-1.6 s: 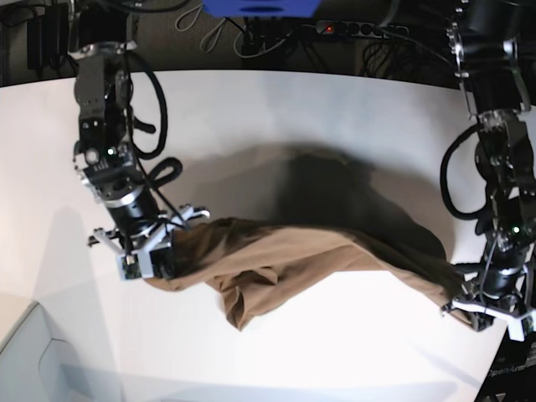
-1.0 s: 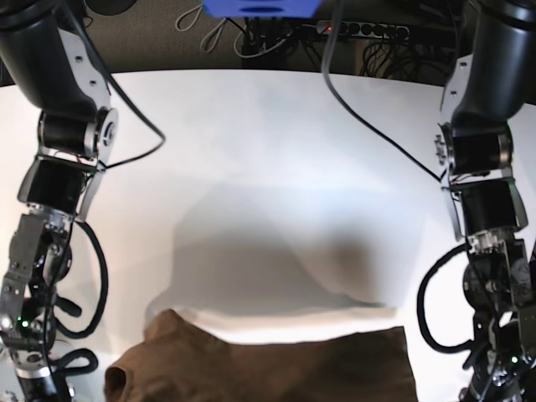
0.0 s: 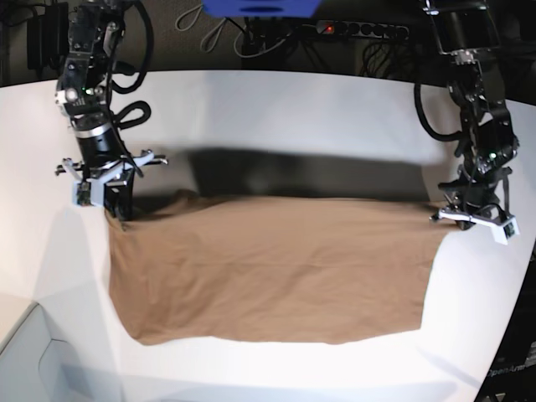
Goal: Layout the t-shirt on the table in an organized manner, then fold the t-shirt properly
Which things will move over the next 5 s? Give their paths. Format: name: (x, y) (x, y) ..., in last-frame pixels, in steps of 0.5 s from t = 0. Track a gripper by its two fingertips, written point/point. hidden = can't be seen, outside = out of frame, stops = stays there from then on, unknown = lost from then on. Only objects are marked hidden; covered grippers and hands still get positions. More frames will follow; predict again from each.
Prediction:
brown t-shirt: (275, 267) (274, 255) (273, 247) (273, 247) (272, 248) (271, 251) (271, 255) stops
robot's right gripper: (127, 216)/(125, 217) (160, 167)/(150, 170) (140, 145)/(114, 150) (164, 127)/(140, 133) (156, 154)/(149, 156) (145, 140)/(144, 141) (149, 206)/(148, 207) (160, 236)/(143, 246) (178, 201)/(152, 213) (162, 205)/(137, 213) (165, 203)/(141, 210)

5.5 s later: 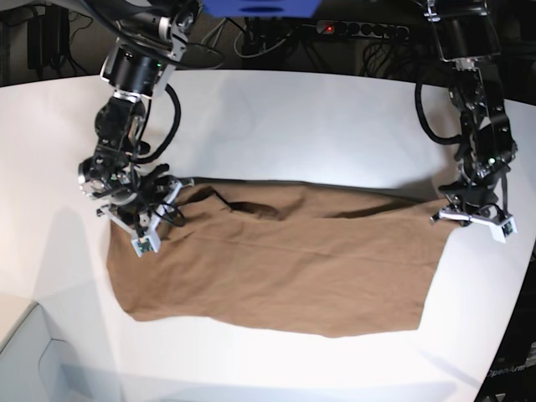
brown t-shirt: (271, 255) (269, 260) (267, 242) (268, 235) (272, 229) (274, 226) (273, 223) (277, 207) (264, 182) stops
robot's left gripper: (461, 222)/(460, 223) (461, 222)/(460, 222) (460, 212)/(459, 213) (467, 220)/(466, 220) (468, 205)/(467, 206) (499, 197)/(477, 210) (451, 196)/(441, 202) (462, 171)/(452, 175) (465, 186)/(454, 191) (489, 248)/(464, 273) (440, 284)/(411, 295)
robot's right gripper: (172, 211)/(158, 215) (129, 201)/(127, 201) (193, 114)/(191, 115) (180, 104)/(163, 111) (161, 88)/(142, 94) (117, 142)/(97, 145) (160, 161)/(143, 164) (149, 129)/(142, 131) (132, 125)/(124, 127) (139, 141)/(131, 143) (137, 143)/(129, 145)

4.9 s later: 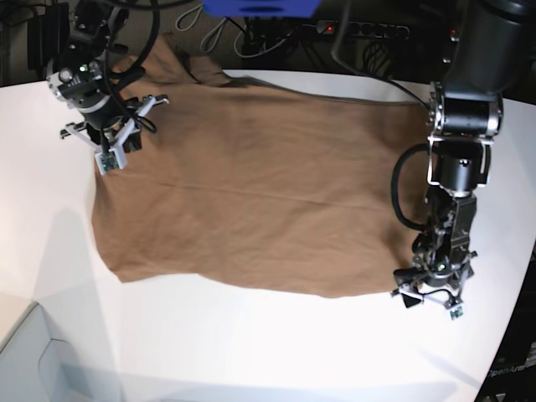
brown t-shirt: (264, 182) (264, 182) (263, 181) (262, 180) (257, 174) (253, 170) stops
robot's left gripper: (442, 284)/(413, 297) (426, 287)/(395, 293) (411, 275)/(403, 276) (394, 288)/(392, 288) (366, 226)/(363, 226) (355, 217)/(326, 203) (369, 210)/(340, 199) (374, 182)/(346, 176) (369, 175)/(350, 171) (365, 170)/(358, 168) (375, 176)/(347, 171)

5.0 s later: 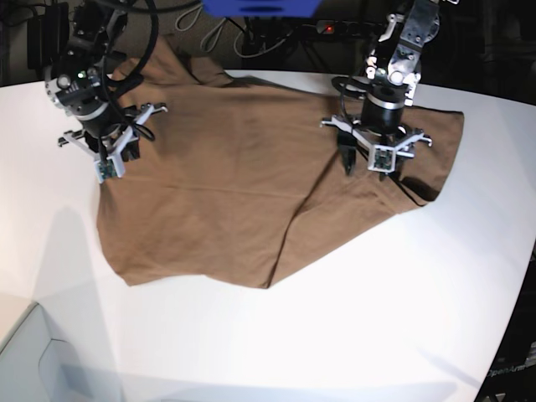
brown t-shirt: (253, 170) (253, 170) (253, 170) (253, 170) (265, 180) (274, 181) (276, 180) (276, 180) (276, 180) (278, 178) (286, 172)
robot's left gripper: (375, 176)/(347, 171) (370, 172)/(349, 170) (372, 174)/(346, 172) (360, 173)/(358, 172) (405, 266)/(402, 266) (438, 303)/(432, 305) (451, 303)/(426, 311) (408, 213)/(383, 218) (410, 208)/(384, 213) stops
robot's right gripper: (136, 152)/(129, 154) (136, 152)/(129, 154) (136, 152)/(129, 154) (136, 152)/(129, 154) (135, 152)/(127, 154) (134, 152)/(127, 154) (128, 177)/(120, 179) (132, 257)/(108, 260) (150, 284)/(128, 283) (151, 267)/(138, 266) (143, 265)/(140, 266)

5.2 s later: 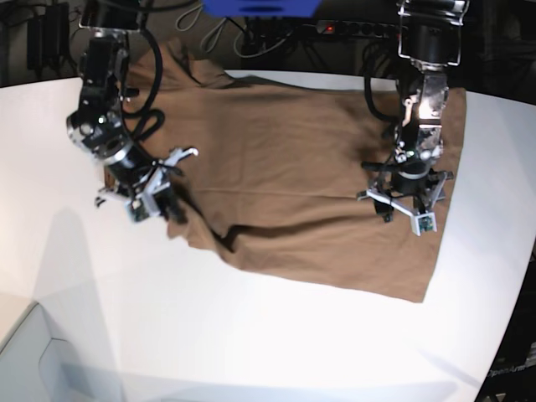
brown t-shirt: (290, 170) (307, 168) (307, 168) (307, 168) (307, 168) (306, 169) (292, 184) (279, 200) stops
robot's left gripper: (410, 206)/(384, 212) (410, 207)/(385, 213) (410, 208)/(385, 213) (410, 207)/(385, 213) (410, 208)/(384, 213) (410, 208)/(384, 213) (410, 207)/(385, 213) (409, 207)/(384, 212) (410, 212)/(384, 217) (407, 222)/(379, 227) (406, 163)/(379, 167)
robot's right gripper: (175, 218)/(171, 220) (250, 137)/(232, 155) (233, 152)/(211, 168) (245, 129)/(225, 145) (248, 130)/(230, 145) (238, 169)/(233, 173) (175, 278)/(172, 281) (125, 304)/(105, 310) (156, 228)/(132, 238) (149, 181)/(123, 191) (164, 135)/(139, 144)

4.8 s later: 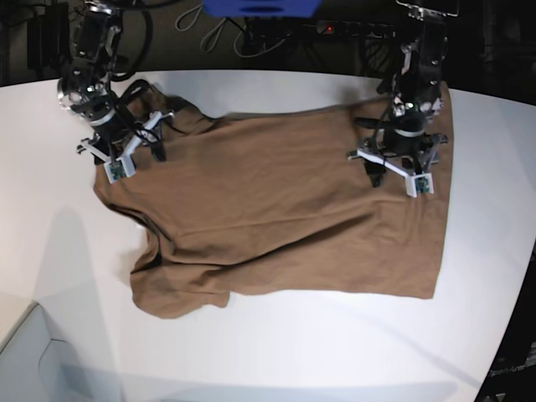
brown t-shirt: (276, 201) (281, 197) (286, 193) (286, 193) (282, 189) (281, 189) (278, 195) (275, 201) (272, 203) (271, 203) (275, 199)
robot's left gripper: (400, 179)/(373, 184) (414, 181)/(388, 185) (442, 182)/(416, 188) (444, 173)/(419, 180) (445, 163)/(419, 170) (445, 180)/(417, 186) (466, 158)/(441, 167) (475, 143)/(449, 152) (473, 129)/(435, 144) (457, 118)/(428, 130) (440, 124)/(435, 126)
robot's right gripper: (162, 157)/(137, 165) (175, 93)/(149, 105) (155, 176)/(126, 187) (155, 268)/(144, 270) (114, 279)/(100, 275) (117, 272)/(97, 272) (154, 196)/(153, 196) (134, 219)/(133, 219) (135, 167)/(115, 170) (143, 113)/(121, 116) (138, 96)/(116, 98)

